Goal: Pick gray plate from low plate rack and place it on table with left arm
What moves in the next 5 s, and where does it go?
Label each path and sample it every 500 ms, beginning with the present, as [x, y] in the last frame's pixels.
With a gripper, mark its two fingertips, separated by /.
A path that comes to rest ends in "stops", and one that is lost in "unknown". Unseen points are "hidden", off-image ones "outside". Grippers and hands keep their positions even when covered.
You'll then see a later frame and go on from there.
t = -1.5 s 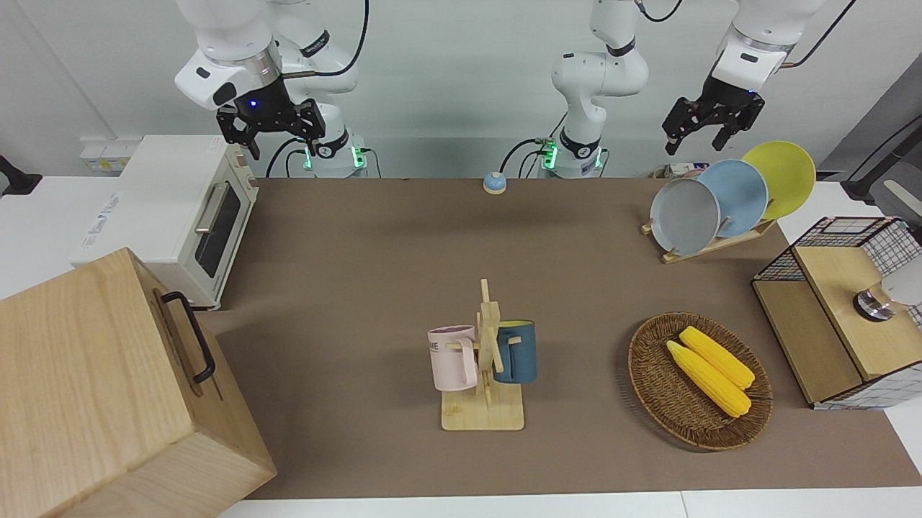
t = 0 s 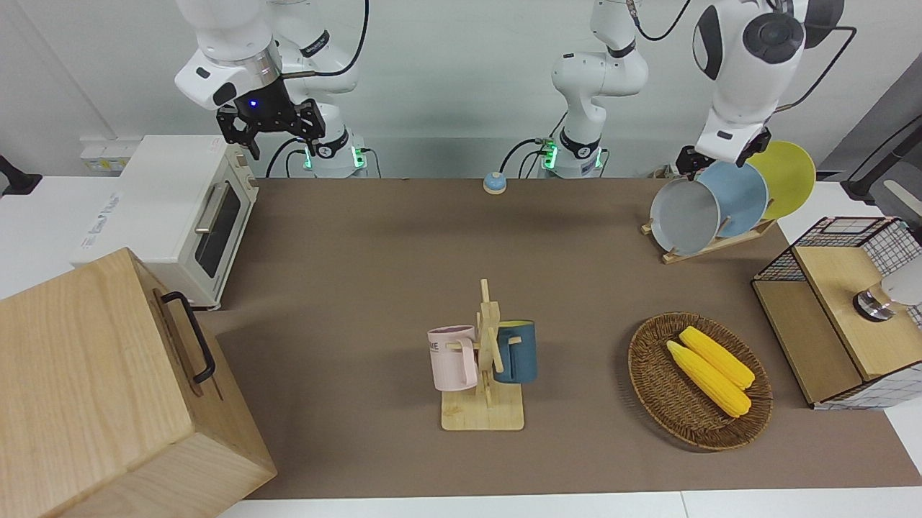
gray plate: [684, 216] [684, 216] [684, 216] [685, 216] [686, 215] [694, 202] [686, 192] [645, 208] [603, 223] [580, 234] [578, 238]
right gripper: [680, 178]/[725, 174] [688, 196]/[715, 190] [692, 200]/[711, 195] [695, 199]/[708, 196] [698, 198]/[707, 195] [706, 185]/[714, 182] [700, 175]/[708, 173] [662, 190]/[670, 192] [625, 206]/[631, 210] [613, 209]/[625, 213] [629, 198]/[655, 198]

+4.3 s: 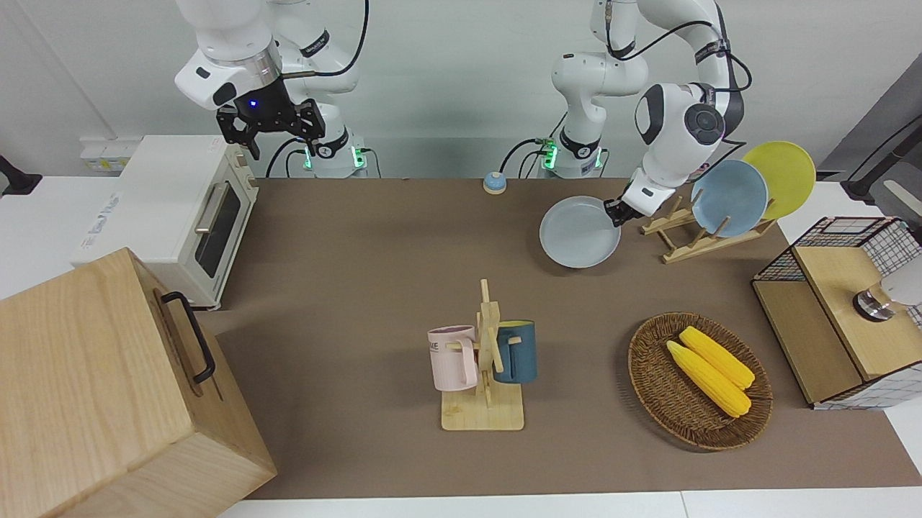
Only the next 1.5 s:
right gripper: [605, 214]/[611, 220] [622, 203]/[641, 205] [638, 192]/[672, 189] [651, 183]/[696, 177]

